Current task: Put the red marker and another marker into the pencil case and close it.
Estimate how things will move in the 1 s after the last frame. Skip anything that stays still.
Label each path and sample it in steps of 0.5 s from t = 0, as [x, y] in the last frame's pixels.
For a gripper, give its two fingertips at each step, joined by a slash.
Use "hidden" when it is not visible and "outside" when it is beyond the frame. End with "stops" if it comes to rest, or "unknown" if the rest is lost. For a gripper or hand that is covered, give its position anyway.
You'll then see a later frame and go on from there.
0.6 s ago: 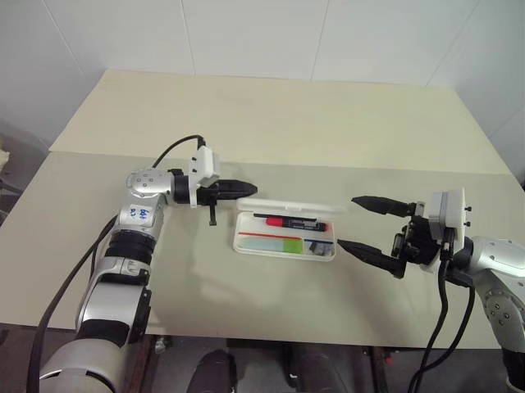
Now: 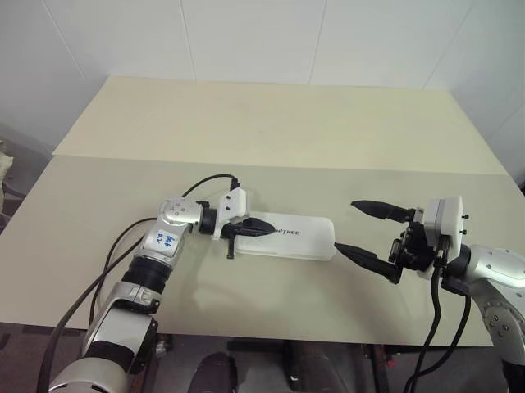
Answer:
left gripper: [275, 228]/[273, 231] [262, 201]/[261, 204] [205, 204]/[214, 230]
right gripper: [350, 203]/[335, 244] [351, 196]/[333, 235] [377, 193]/[356, 229]

